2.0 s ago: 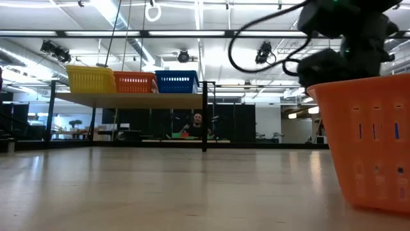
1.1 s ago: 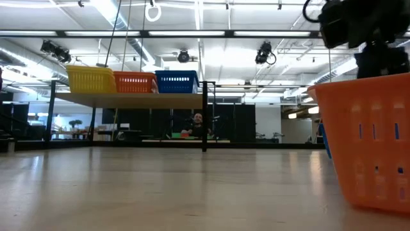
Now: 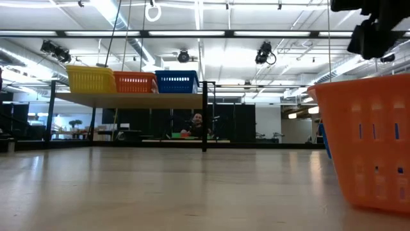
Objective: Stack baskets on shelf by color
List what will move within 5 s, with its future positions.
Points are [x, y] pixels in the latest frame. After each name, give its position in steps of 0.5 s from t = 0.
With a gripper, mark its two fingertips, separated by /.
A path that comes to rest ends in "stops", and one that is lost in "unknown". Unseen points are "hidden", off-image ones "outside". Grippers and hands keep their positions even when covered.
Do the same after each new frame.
robot's right gripper: [380, 33]/[367, 57] outside outside outside outside outside outside outside outside outside outside

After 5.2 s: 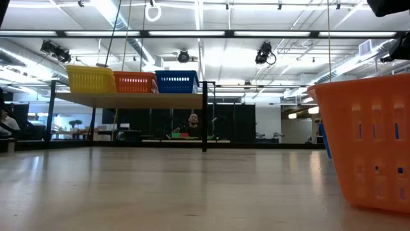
robot's left gripper: outside outside outside outside outside outside outside outside [319, 24]/outside [346, 13]/outside [349, 9]/outside

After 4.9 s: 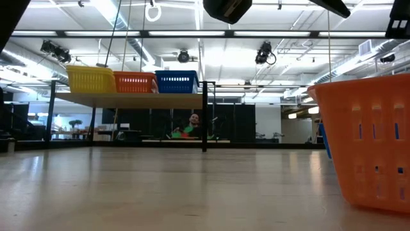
orange plastic basket: [377, 142] [377, 142] [377, 142] [364, 137] [307, 134] [251, 136] [213, 139] [214, 139] [215, 139] [213, 131] [191, 86]
robot's left gripper: [348, 11]/outside [335, 25]/outside [387, 36]/outside [358, 93]/outside [229, 130]/[257, 124] [174, 112]/[185, 113] [221, 8]/outside [238, 71]/[282, 35] [245, 127]/[292, 103] [244, 150]/[276, 141] [248, 65]/[249, 65]

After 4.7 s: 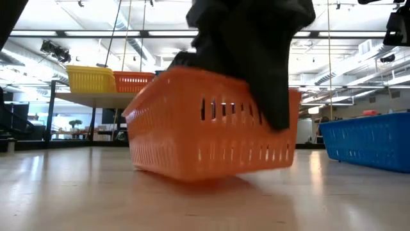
orange plastic basket: [211, 125] [177, 59] [176, 22] [172, 8] [151, 26] [136, 53] [136, 66] [135, 67] [134, 72] [133, 78] [133, 80]
robot's left gripper: [275, 132]/[278, 130] [221, 43]/[222, 42] [193, 17]/[193, 17] outside [161, 16]/[161, 16] [142, 50]/[142, 50] [140, 66]/[139, 66] [141, 68]/[140, 68] [139, 67]/[138, 67] [137, 66]/[135, 66] [133, 48]/[131, 47]
robot's right gripper: outside outside/[402, 45] [386, 20]/[378, 46] [356, 30]/[358, 52] [322, 31]/[330, 51] [306, 28]/[316, 49] [306, 29]/[315, 49] [307, 28]/[316, 49] [308, 28]/[317, 48] [311, 26]/[319, 48] [311, 26]/[319, 48]

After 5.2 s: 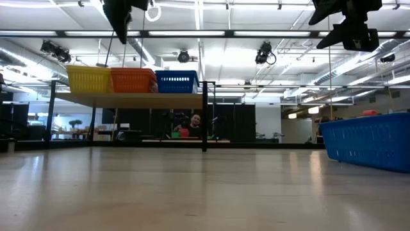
robot's left gripper: [125, 45]/[124, 44] [103, 56]/[103, 53] [87, 73]/[83, 71] [84, 73]/[82, 72] [80, 73]/[80, 73] [75, 71]/[75, 71] [78, 67]/[78, 67] [76, 54]/[76, 53] [91, 29]/[94, 27] outside outside
robot's right gripper: [311, 26]/[319, 48] [311, 26]/[319, 48] [314, 25]/[322, 47] [314, 25]/[322, 47] [317, 30]/[325, 51] [316, 30]/[326, 51] [321, 16]/[327, 41] outside [293, 2]/[297, 28] [316, 45]/[320, 68] outside

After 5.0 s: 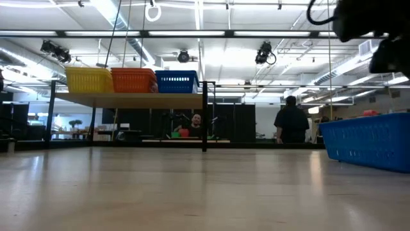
blue plastic basket: [370, 141] [370, 141] [370, 141] [375, 141] [373, 141] [343, 111] [271, 48] [220, 26] [203, 36] [193, 43] [190, 45]
robot's right gripper: outside outside outside outside outside outside [267, 30]/[267, 30] [212, 14]/[212, 14] [201, 27]/[201, 27] [191, 43]/[191, 43] [188, 45]/[188, 45]

